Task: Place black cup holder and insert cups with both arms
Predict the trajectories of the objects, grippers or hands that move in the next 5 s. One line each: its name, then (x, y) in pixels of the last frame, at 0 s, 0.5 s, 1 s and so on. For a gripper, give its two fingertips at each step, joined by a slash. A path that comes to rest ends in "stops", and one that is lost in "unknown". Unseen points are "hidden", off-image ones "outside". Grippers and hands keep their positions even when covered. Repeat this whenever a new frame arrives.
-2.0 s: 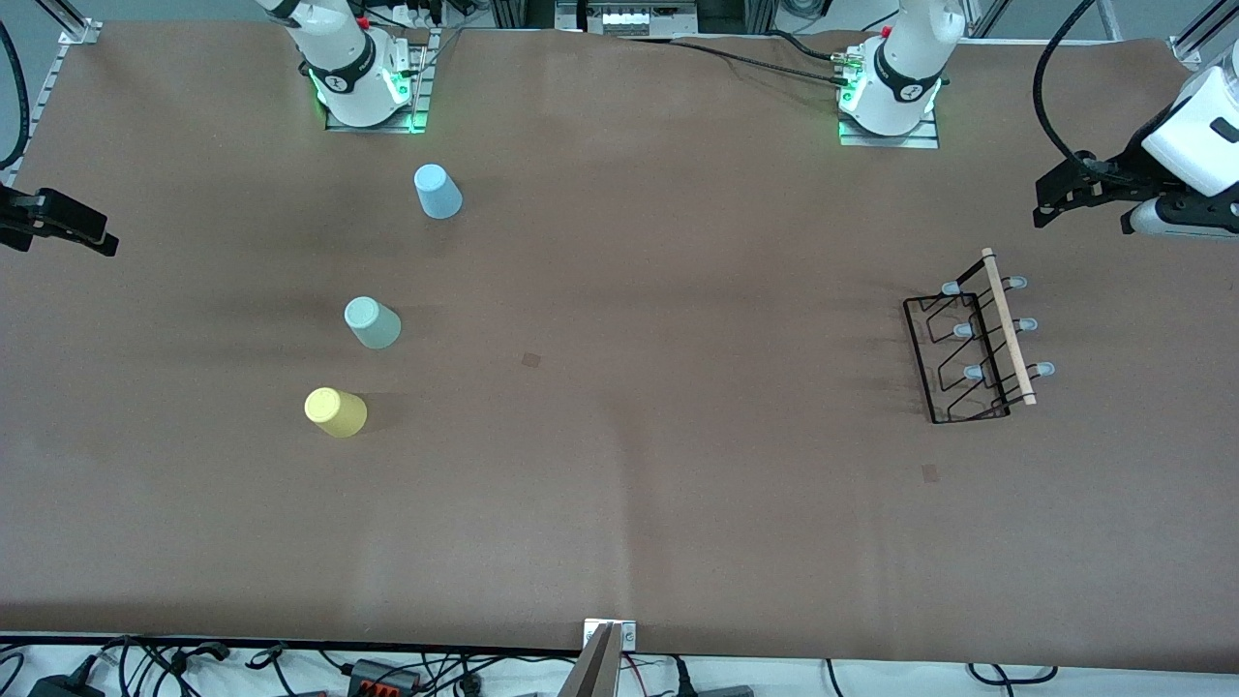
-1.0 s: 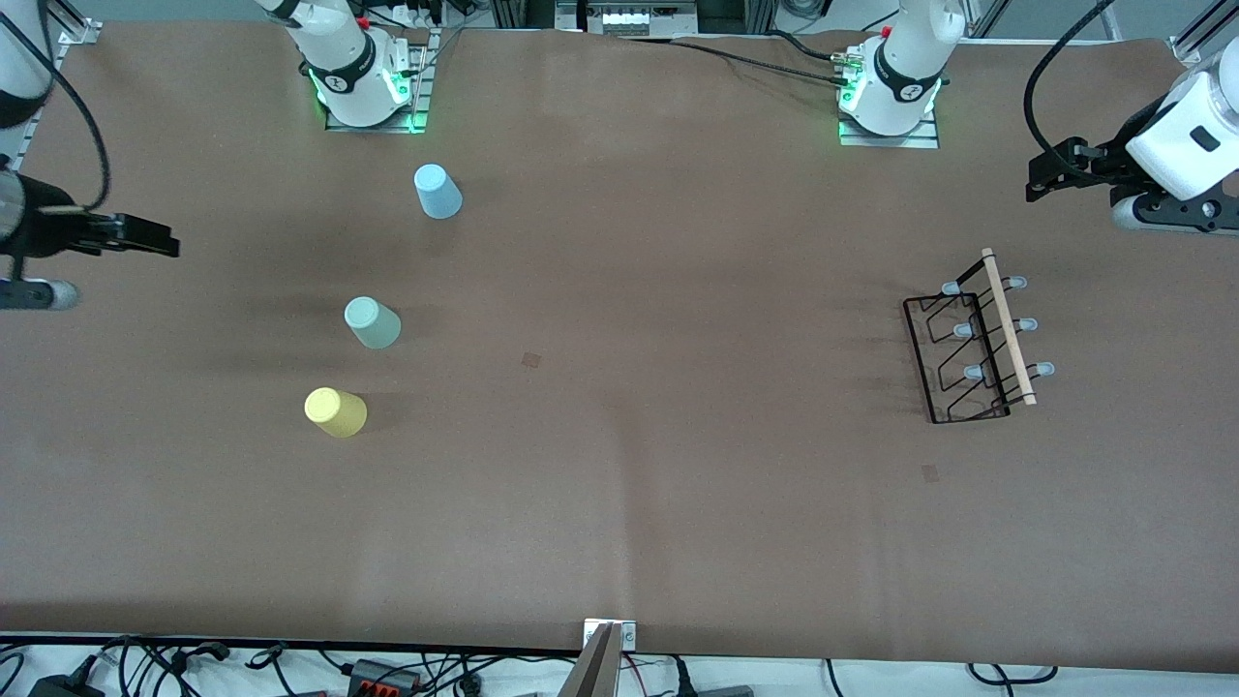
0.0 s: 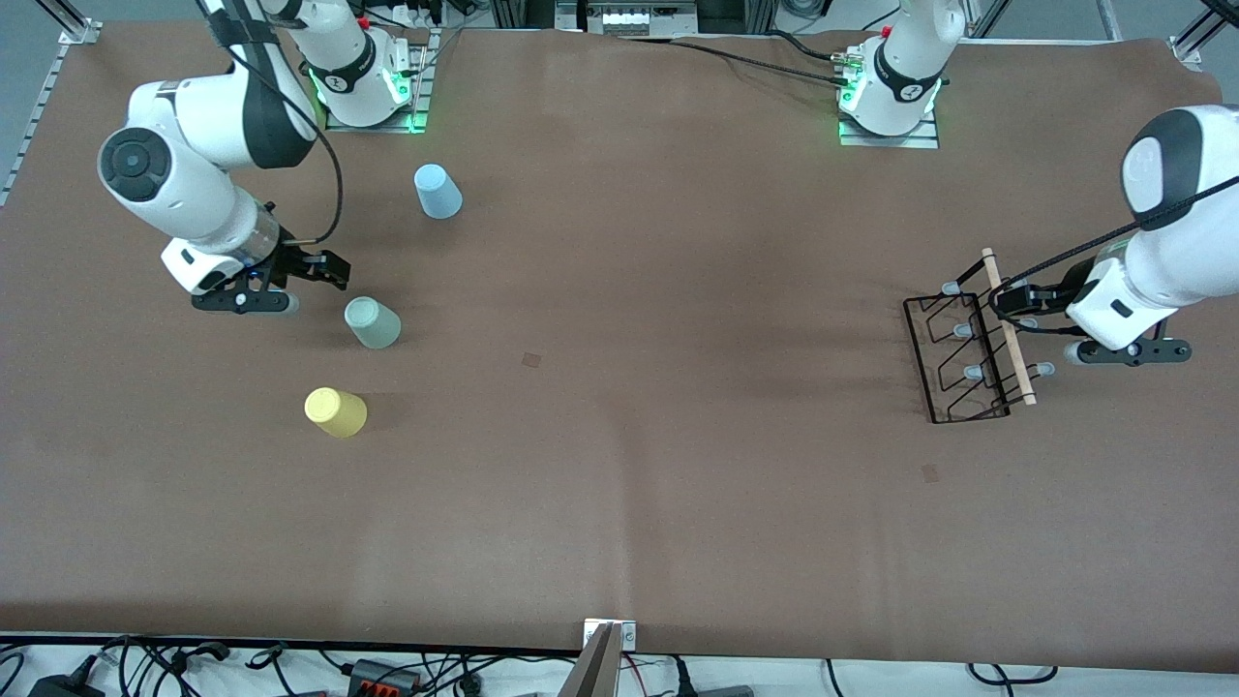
black wire cup holder with wooden handle: (974, 345) (974, 345) (971, 345) (910, 339) (822, 330) (753, 316) (686, 301) (639, 290) stops
pale green cup: (372, 321) (372, 321) (372, 321) (372, 321) (372, 321) (372, 321) (372, 321) (372, 321) (362, 316) (396, 278) (523, 237)
robot's left gripper: (1003, 312)/(1065, 311) (978, 324)/(1030, 323) (992, 321)/(1002, 321) (1001, 326)/(1012, 326) (853, 301)/(864, 302) (677, 259)/(688, 259) (637, 258)/(646, 259) (620, 269)/(658, 271) (753, 306)/(819, 302) (944, 328)/(1013, 331) (1061, 293)/(1140, 299)
robot's right gripper: (284, 284)/(339, 285) (304, 307)/(357, 309) (332, 313)/(383, 318) (342, 317)/(392, 323) (344, 311)/(393, 317) (338, 314)/(387, 320) (337, 315)/(385, 321) (347, 318)/(380, 322) (326, 310)/(361, 314) (369, 267)/(406, 276) (528, 202)/(561, 221)

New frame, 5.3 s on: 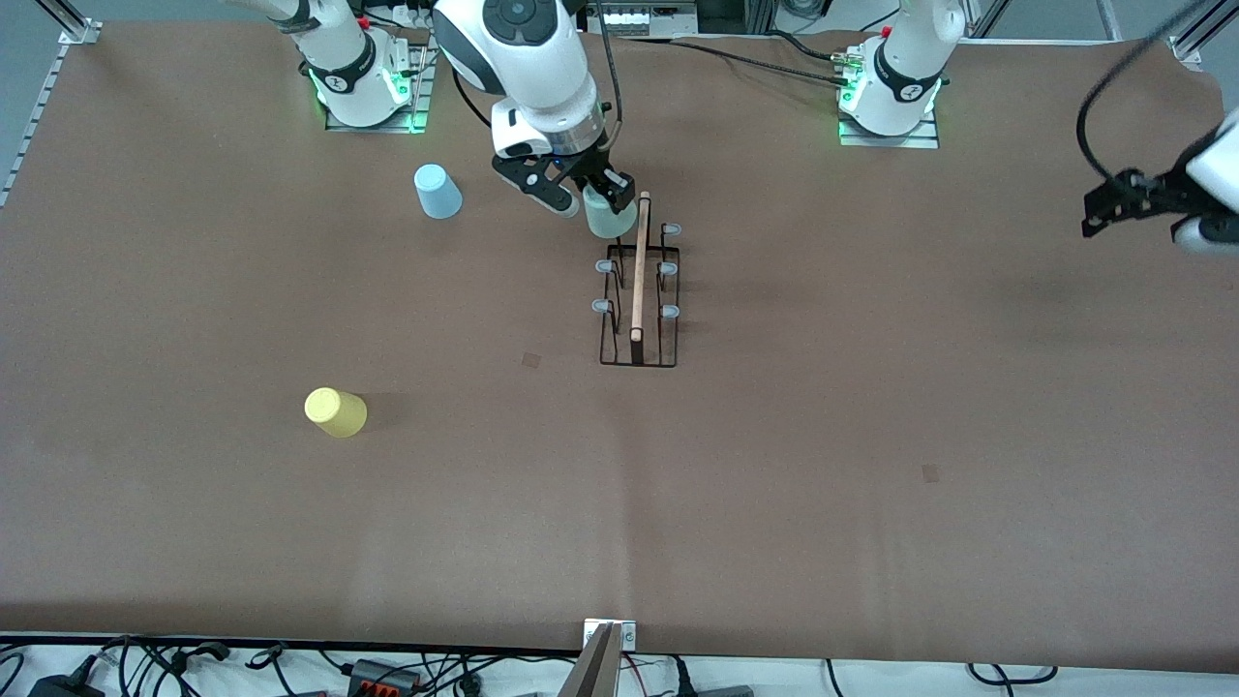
pale green cup: (608, 209) (606, 216) (610, 239) stops
yellow cup: (335, 410) (335, 410) (335, 410) (335, 410) (335, 410) (335, 410) (335, 410) (335, 410) (335, 410) (333, 417) (362, 410)
robot's right gripper: (586, 189)/(617, 208) (585, 197)/(615, 216) (575, 195)/(616, 221) (440, 256)/(494, 279) (294, 341)/(349, 350) (282, 379)/(338, 369) (287, 397)/(340, 387) (290, 405)/(343, 396) (298, 411)/(350, 401) (308, 416)/(345, 409) (327, 410)/(364, 404)

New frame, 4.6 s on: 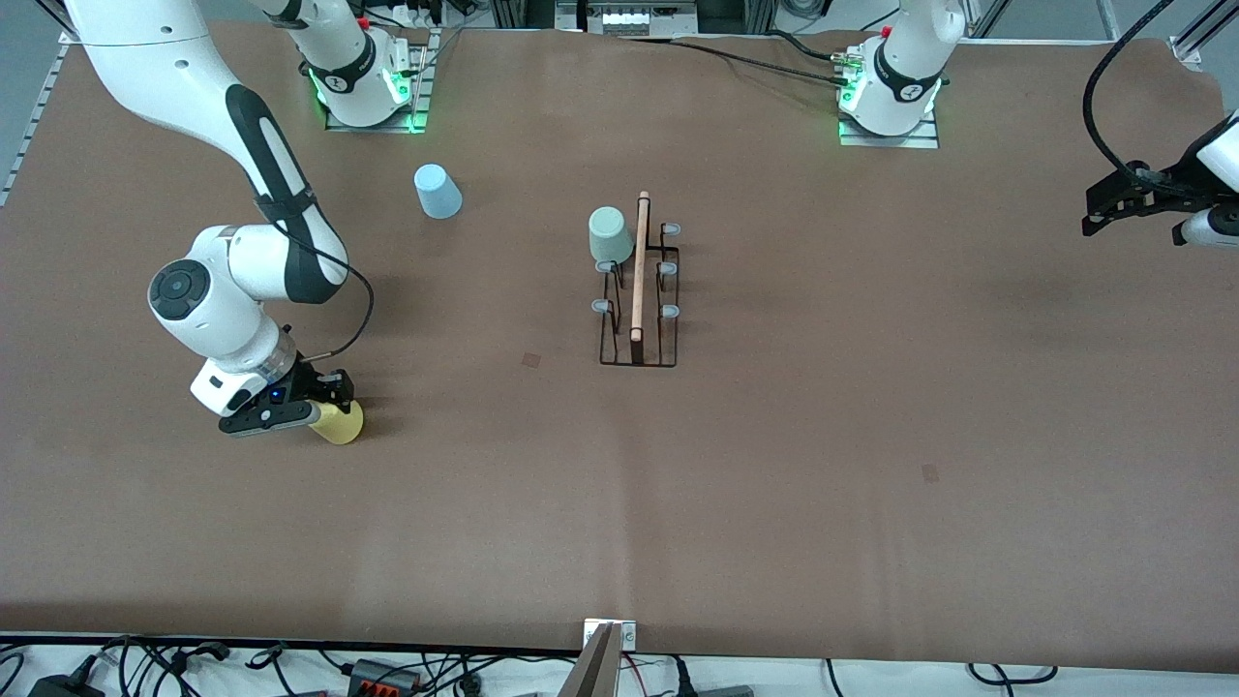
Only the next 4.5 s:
yellow cup: (333, 418) (372, 405) (506, 337) (555, 320) (590, 309) stops
robot's right gripper: (307, 417)/(344, 410) (345, 402)/(382, 398) (485, 319)/(525, 329) (564, 279)/(601, 293) (571, 296)/(607, 311) (561, 306)/(613, 327) (371, 290)/(433, 314) (71, 276)/(142, 295) (49, 259)/(124, 273) (62, 260)/(138, 267)

